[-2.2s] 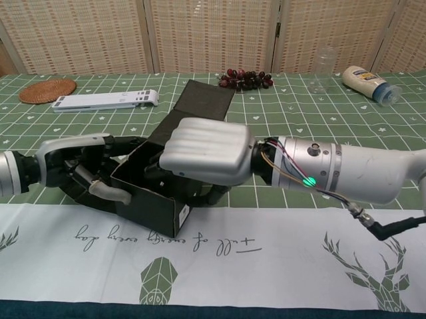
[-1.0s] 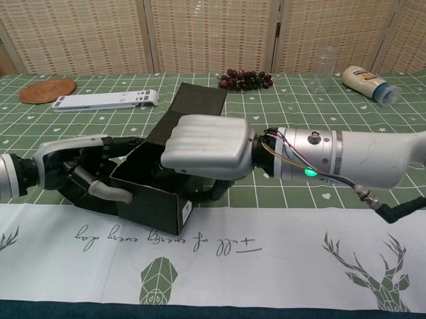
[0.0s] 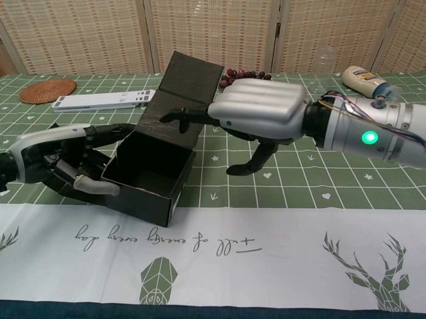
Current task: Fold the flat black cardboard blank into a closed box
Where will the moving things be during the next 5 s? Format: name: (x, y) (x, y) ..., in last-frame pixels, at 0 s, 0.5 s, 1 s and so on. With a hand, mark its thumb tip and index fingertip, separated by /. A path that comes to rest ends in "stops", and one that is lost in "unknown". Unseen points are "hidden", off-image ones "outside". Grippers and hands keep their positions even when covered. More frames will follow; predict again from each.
black cardboard box: (146, 158) (138, 158) (131, 160) (126, 161) (122, 161) (122, 162) (120, 162) (119, 160) (124, 138) (142, 97) (144, 80)
left robot hand: (118, 191)/(138, 128) (106, 195)/(128, 131) (92, 193)/(118, 128) (76, 179)/(104, 112) (70, 171)/(96, 104) (67, 171)/(94, 103) (59, 167)/(86, 98) (54, 157)/(78, 88) (35, 132)/(46, 62) outside (27, 123)/(32, 53)
right robot hand: (227, 171)/(160, 120) (250, 180)/(195, 127) (223, 175)/(173, 127) (207, 164)/(160, 114) (204, 173)/(167, 118) (199, 197)/(178, 136) (178, 200)/(167, 140) (170, 199)/(164, 143) (169, 179)/(170, 125) (187, 143)/(197, 90) (192, 132)/(208, 78)

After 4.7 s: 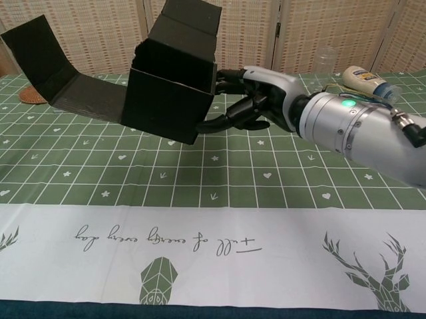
black cardboard box: (150, 79) (144, 89) (146, 108) (153, 122) (160, 136) (166, 149) (170, 157) (173, 162) (174, 164) stops
left robot hand: outside (39, 123)/(49, 47) (65, 118)/(76, 31) (83, 125)/(90, 35) (108, 150)/(131, 75) (125, 167)/(153, 108) (133, 181)/(160, 133) (138, 192)/(162, 151) (138, 197)/(159, 157) (138, 203)/(159, 162) (137, 209)/(156, 166)
right robot hand: (196, 128)/(210, 75) (189, 139)/(204, 86) (185, 158)/(197, 103) (184, 174)/(194, 119) (187, 184)/(194, 130) (194, 194)/(197, 140) (199, 202)/(200, 147) (202, 210)/(201, 153) (205, 214)/(203, 156) (208, 218)/(204, 158) (208, 220)/(204, 161)

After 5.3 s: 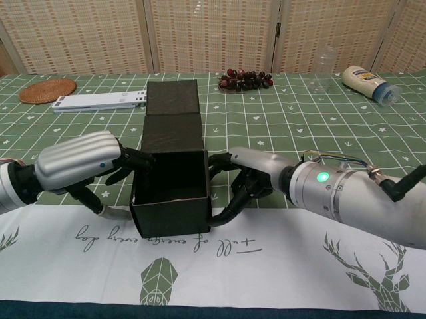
black cardboard box: (172, 168) (171, 170) (171, 171) (176, 168) (181, 152) (164, 152) (169, 152) (173, 155) stops
left robot hand: (134, 215)/(153, 169) (136, 223)/(156, 181) (136, 224)/(156, 184) (137, 215)/(156, 169) (127, 200)/(158, 152) (100, 166)/(128, 100) (91, 159)/(106, 83) (85, 162)/(99, 87) (91, 181)/(107, 113) (124, 201)/(136, 139) (148, 198)/(149, 139)
right robot hand: (207, 222)/(203, 162) (208, 225)/(203, 164) (207, 226)/(203, 165) (209, 223)/(207, 161) (212, 205)/(212, 148) (196, 200)/(196, 144) (203, 196)/(200, 140) (219, 192)/(213, 130) (251, 142)/(242, 72) (281, 107)/(270, 37) (290, 110)/(278, 40)

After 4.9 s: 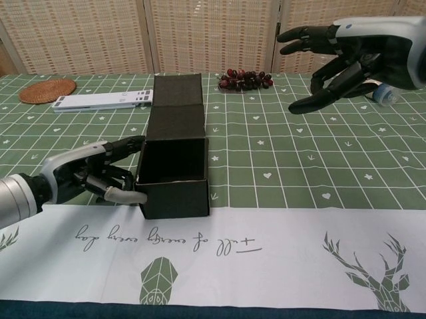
black cardboard box: (174, 157) (178, 154) (176, 145) (165, 122) (175, 114) (172, 114) (166, 156) (162, 158) (162, 165) (160, 169) (158, 165)
left robot hand: (146, 198)/(148, 139) (158, 197)/(152, 140) (156, 184)/(148, 131) (134, 165)/(132, 105) (140, 177)/(143, 107) (146, 182)/(146, 119) (140, 176)/(134, 121) (134, 173)/(130, 125) (134, 184)/(134, 129) (104, 175)/(112, 118) (75, 157)/(80, 96)
right robot hand: (289, 109)/(277, 39) (296, 112)/(284, 44) (292, 121)/(285, 62) (245, 125)/(247, 75) (198, 104)/(190, 62) (174, 74)/(164, 32) (151, 122)/(147, 66) (164, 155)/(134, 88) (171, 165)/(133, 100) (176, 169)/(136, 113) (177, 170)/(141, 127)

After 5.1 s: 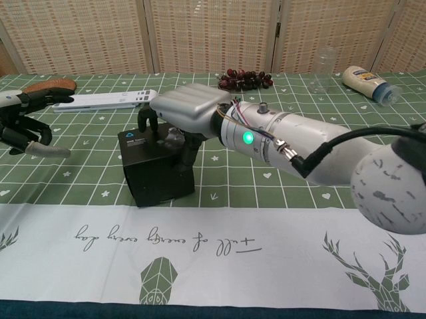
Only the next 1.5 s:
black cardboard box: (157, 163) (158, 163) (164, 160) (165, 159)
left robot hand: (70, 153)/(74, 92) (64, 147)/(67, 85) (46, 143)/(51, 72) outside
right robot hand: (177, 169)/(142, 130) (179, 170)/(146, 134) (233, 133)/(204, 91) (360, 93)/(344, 73)

